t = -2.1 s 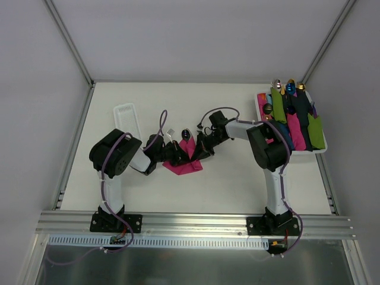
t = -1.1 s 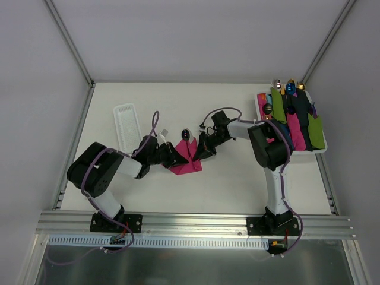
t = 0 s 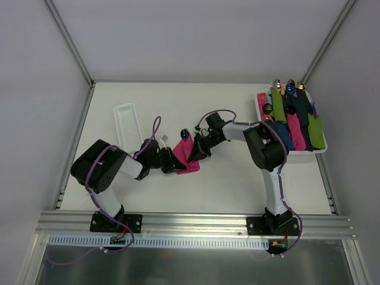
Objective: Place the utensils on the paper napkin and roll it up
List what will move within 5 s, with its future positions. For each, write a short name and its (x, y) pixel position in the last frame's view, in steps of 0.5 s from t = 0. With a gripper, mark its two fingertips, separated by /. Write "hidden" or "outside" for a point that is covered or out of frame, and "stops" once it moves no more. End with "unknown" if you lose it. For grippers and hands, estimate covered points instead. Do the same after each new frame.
robot's left gripper: (186, 167)/(186, 167) (184, 164)/(185, 164) (185, 159)/(186, 158) (188, 159)/(188, 159) (183, 162)/(183, 161) (184, 161)/(185, 160) (185, 161)/(185, 160) (185, 162)/(185, 161) (183, 165)/(184, 165) (183, 165)/(184, 165) (182, 168)/(182, 168)
robot's right gripper: (188, 162)/(188, 162) (183, 158)/(189, 163) (182, 156)/(189, 163) (182, 153)/(189, 160) (183, 154)/(189, 161) (188, 153)/(189, 154) (191, 164)/(192, 164) (193, 175)/(194, 175) (187, 144)/(188, 144) (188, 149)/(189, 149) (190, 155)/(190, 154)

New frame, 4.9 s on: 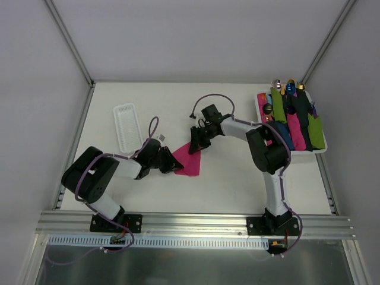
robot's left gripper: (182, 167)/(183, 167) (179, 172)/(180, 172) (182, 170)/(184, 169) (187, 170)/(187, 170) (182, 169)/(183, 168) (191, 166)/(192, 165) (190, 168)/(191, 168) (191, 168)/(191, 168) (191, 169)/(191, 168) (190, 168)/(190, 168) (194, 161)/(194, 161)

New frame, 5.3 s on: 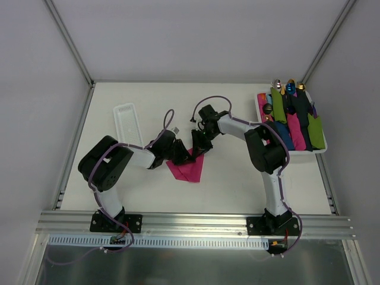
robot's left gripper: (195, 161)/(195, 160) (192, 164)/(193, 164) (189, 174)/(190, 174) (187, 177)/(188, 176) (167, 163)/(173, 159) (167, 162)/(172, 158) (179, 160)/(183, 157) (177, 164)/(181, 160) (174, 166)/(179, 163) (174, 166)/(175, 164) (174, 162)/(174, 161)

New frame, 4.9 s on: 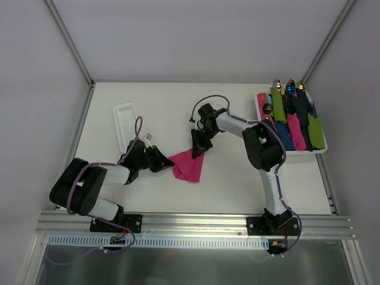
robot's left gripper: (173, 163)/(174, 163) (180, 161)/(181, 161) (185, 164)/(185, 164) (176, 163)/(181, 161) (172, 160)/(175, 158) (174, 158)/(174, 158) (187, 158)/(187, 158) (188, 166)/(188, 165) stops
robot's right gripper: (193, 157)/(194, 157) (193, 157)/(194, 157) (193, 157)/(194, 157) (193, 157)/(194, 157) (194, 157)/(194, 157) (194, 157)/(194, 157) (194, 157)/(194, 157) (194, 157)/(194, 157) (200, 147)/(201, 148) (197, 147)/(197, 147) (199, 151)/(199, 151)

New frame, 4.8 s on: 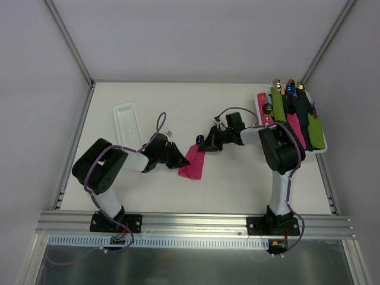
robot's left gripper: (188, 163)/(188, 163) (187, 163)/(187, 162) (187, 157)/(188, 157) (194, 155)/(194, 155) (203, 160)/(203, 160) (208, 160)/(209, 160) (207, 164)/(207, 163) (206, 165)/(206, 165) (206, 165)/(206, 165) (207, 165)/(208, 164) (208, 165)/(209, 163)
robot's right gripper: (198, 149)/(198, 149) (200, 152)/(200, 152) (199, 153)/(199, 153) (199, 154)/(199, 154) (199, 154)/(199, 154) (199, 154)/(199, 154) (199, 154)/(199, 154) (199, 154)/(199, 154) (204, 141)/(205, 141) (199, 150)/(200, 150) (200, 154)/(200, 154)

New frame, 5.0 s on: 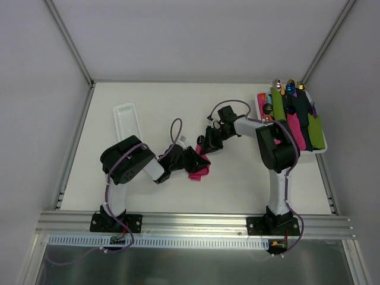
robot's left gripper: (208, 165)/(209, 163) (202, 165)/(208, 163) (197, 167)/(199, 166) (197, 171)/(197, 171) (197, 171)/(198, 170) (200, 169)/(201, 168) (201, 176)/(202, 176) (201, 177)/(202, 176) (201, 176)/(202, 176) (200, 175)/(201, 174) (201, 170)/(202, 169)
robot's right gripper: (200, 154)/(200, 154) (200, 155)/(200, 155) (200, 155)/(200, 155) (200, 156)/(200, 156) (200, 156)/(200, 156) (201, 156)/(201, 156) (201, 156)/(201, 156) (201, 152)/(204, 153) (201, 156)/(203, 157) (201, 162)/(203, 163) (201, 162)/(203, 163)

